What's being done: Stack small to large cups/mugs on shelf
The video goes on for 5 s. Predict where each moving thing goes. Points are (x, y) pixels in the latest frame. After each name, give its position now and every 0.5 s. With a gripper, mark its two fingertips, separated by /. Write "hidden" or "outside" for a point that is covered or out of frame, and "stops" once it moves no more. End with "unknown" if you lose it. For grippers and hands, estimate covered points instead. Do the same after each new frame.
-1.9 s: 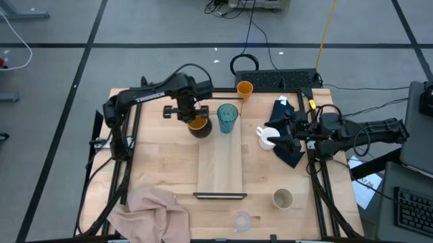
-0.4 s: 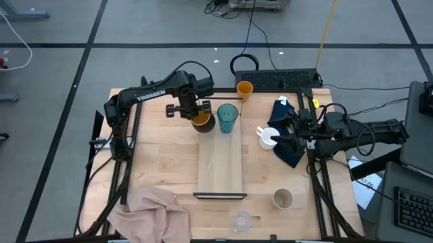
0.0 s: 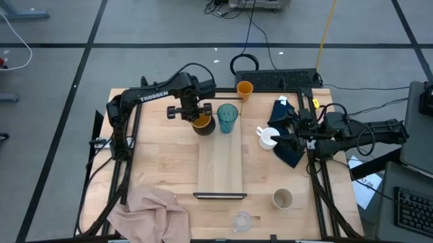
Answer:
robot's left gripper: (190, 122)/(191, 122) (195, 123)/(195, 123) (194, 123)/(195, 123) (195, 122)/(196, 122) (197, 122)/(198, 122) (197, 122)/(201, 122) (198, 122)/(202, 121) (196, 117)/(200, 117) (202, 120)/(206, 120) (210, 130)/(212, 133) (221, 146)/(223, 149)
robot's right gripper: (271, 137)/(267, 124) (271, 137)/(267, 124) (271, 138)/(267, 125) (271, 138)/(267, 125) (271, 138)/(267, 125) (270, 139)/(267, 126) (270, 139)/(267, 126) (270, 139)/(267, 127) (267, 141)/(267, 128) (259, 133)/(263, 127) (260, 145)/(260, 138)

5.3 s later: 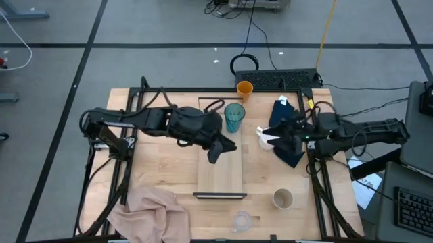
robot's left gripper: (235, 145)/(237, 148) (239, 138)/(240, 142) (240, 134)/(241, 137) (229, 133)/(231, 136) (211, 130)/(213, 134) (206, 136)/(207, 140) (206, 133)/(207, 138) stops
robot's right gripper: (267, 142)/(262, 133) (271, 132)/(264, 125) (291, 126)/(277, 115) (272, 137)/(273, 120) (277, 146)/(281, 131) (281, 165)/(284, 151) (279, 164)/(275, 148) (275, 154)/(273, 138) (274, 154)/(272, 139) (274, 152)/(274, 137) (271, 153)/(271, 140)

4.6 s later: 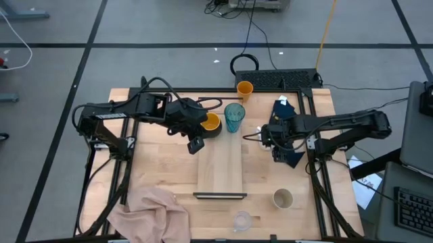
small white mug: (269, 138) hidden (269, 138) (269, 138) hidden hidden (260, 146) (247, 150) (240, 152) (237, 152) hidden
robot's left gripper: (206, 132)/(208, 136) (206, 132)/(208, 136) (206, 132)/(208, 136) (206, 132)/(208, 136) (206, 131)/(208, 135) (206, 130)/(208, 134) (198, 131)/(200, 135) (192, 131)/(193, 136) (188, 127)/(188, 131) (187, 116)/(188, 121) (186, 116)/(187, 121)
robot's right gripper: (273, 153)/(273, 138) (271, 153)/(271, 140) (278, 155)/(277, 143) (277, 153)/(276, 145) (274, 152)/(274, 152) (275, 148)/(275, 148) (264, 154)/(264, 154) (249, 161)/(249, 161) (243, 159)/(243, 159) (240, 161)/(240, 161) (238, 161)/(238, 161)

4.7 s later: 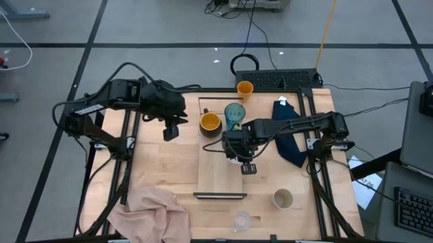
robot's right gripper: (240, 161)/(240, 161) (239, 161)/(239, 161) (240, 161)/(240, 161) (239, 159)/(239, 159) (239, 160)/(238, 159) (240, 161)/(237, 156) (245, 158)/(242, 151) (256, 152)/(255, 145) (269, 167)/(270, 159) (269, 191)/(269, 183) (275, 202)/(276, 194)

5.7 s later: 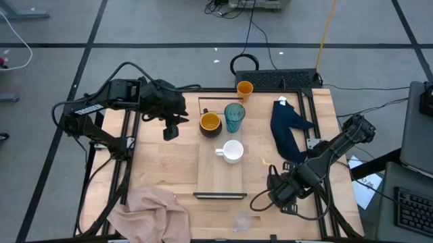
tall beige cup: hidden hidden hidden hidden (280, 194) (274, 182) (262, 174) (248, 167) (249, 177) (252, 180) (252, 175)
robot's left gripper: (187, 115)/(188, 120) (187, 115)/(188, 120) (187, 115)/(188, 120) (188, 115)/(189, 120) (190, 114)/(191, 119) (189, 113)/(190, 118) (195, 143)/(195, 147) (211, 162)/(214, 170) (225, 170)/(231, 176) (231, 168)/(240, 173) (240, 169)/(243, 176)
robot's right gripper: (285, 195)/(285, 187) (283, 193)/(284, 185) (287, 192)/(288, 185) (285, 195)/(286, 189) (282, 189)/(282, 189) (281, 174)/(281, 174) (260, 160)/(260, 160) (255, 158)/(255, 158) (254, 166)/(254, 166) (256, 168)/(256, 168) (254, 163)/(254, 163)

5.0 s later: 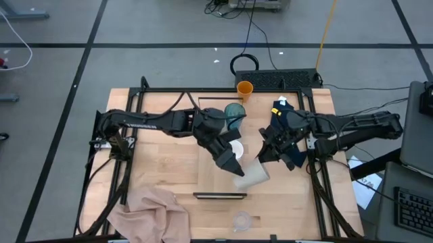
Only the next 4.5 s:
tall beige cup: (252, 175) (251, 169) (246, 168) (244, 162) (242, 155) (242, 155) (245, 158) (248, 161) stops
robot's right gripper: (254, 163)/(254, 163) (253, 155)/(253, 155) (248, 157)/(248, 157) (245, 149)/(245, 149) (244, 144)/(244, 144) (240, 139)/(240, 139) (243, 145)/(243, 145) (248, 151)/(248, 151) stops

